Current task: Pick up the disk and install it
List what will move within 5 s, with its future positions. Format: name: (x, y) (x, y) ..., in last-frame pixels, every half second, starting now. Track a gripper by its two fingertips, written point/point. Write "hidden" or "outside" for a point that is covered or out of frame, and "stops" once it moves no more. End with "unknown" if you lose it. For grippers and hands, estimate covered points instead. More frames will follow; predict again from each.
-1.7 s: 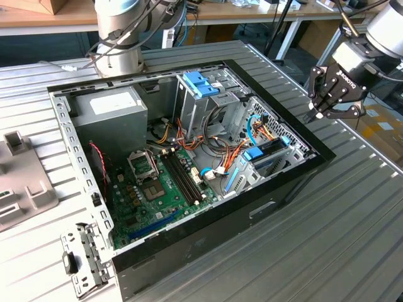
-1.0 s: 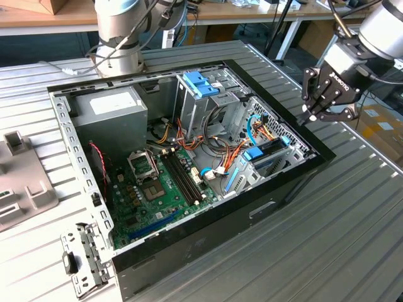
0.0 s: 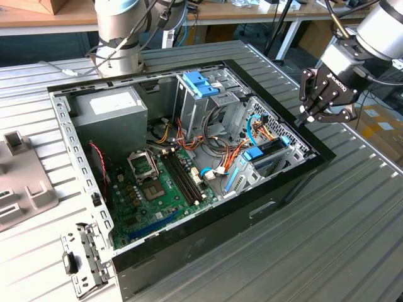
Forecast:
gripper: (301, 120)/(301, 121) (301, 120)/(301, 121) (300, 121)/(300, 121) (296, 122)/(297, 123) (293, 124)/(293, 124) (293, 124)/(293, 124) (289, 120)/(296, 129) stops

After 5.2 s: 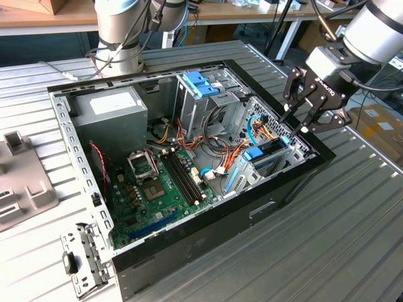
gripper: (286, 119)/(296, 132) (285, 119)/(295, 132) (284, 119)/(295, 132) (281, 117)/(291, 130) (279, 116)/(289, 128) (276, 115)/(286, 128) (274, 115)/(284, 127) (272, 115)/(282, 127) (269, 115)/(278, 128) (266, 115)/(276, 128) (263, 115)/(273, 128)

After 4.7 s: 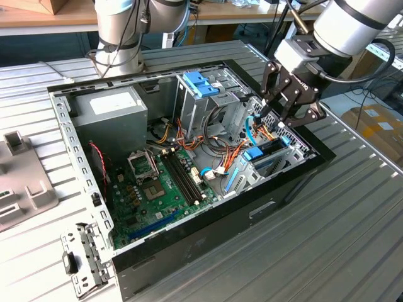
gripper: (265, 115)/(275, 128) (262, 116)/(272, 128) (259, 116)/(269, 129) (255, 117)/(265, 130) (252, 118)/(262, 131) (249, 119)/(259, 132) (247, 119)/(256, 132) (246, 118)/(256, 131) (252, 116)/(261, 129) (258, 113)/(268, 126) (260, 113)/(270, 126)

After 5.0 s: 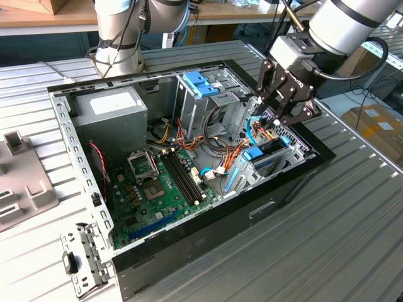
gripper: (260, 113)/(270, 126) (262, 112)/(272, 125) (264, 114)/(274, 127) (269, 121)/(280, 133) (270, 122)/(281, 134) (271, 124)/(281, 133) (275, 128)/(277, 130) stops

